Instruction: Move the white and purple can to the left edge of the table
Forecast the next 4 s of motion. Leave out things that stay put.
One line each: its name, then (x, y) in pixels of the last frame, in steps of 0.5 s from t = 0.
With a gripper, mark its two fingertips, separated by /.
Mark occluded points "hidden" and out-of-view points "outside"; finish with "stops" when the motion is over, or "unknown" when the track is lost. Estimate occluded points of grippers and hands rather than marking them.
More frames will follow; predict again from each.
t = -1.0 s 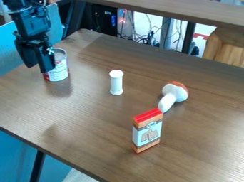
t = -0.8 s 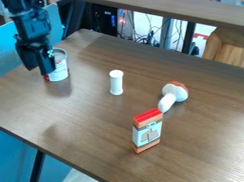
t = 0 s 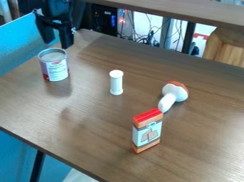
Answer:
white and purple can: (54, 65) (54, 65) (54, 65) (52, 65) (47, 66) (39, 73) (21, 88) (12, 95) (12, 95)
black robot gripper: (49, 43)/(66, 48) (50, 44)/(68, 51) (50, 48)/(68, 54) (47, 50)/(65, 57) (41, 59)/(58, 66) (30, 68)/(48, 77) (10, 84)/(29, 92) (17, 84)/(33, 92) (59, 74)/(74, 84)

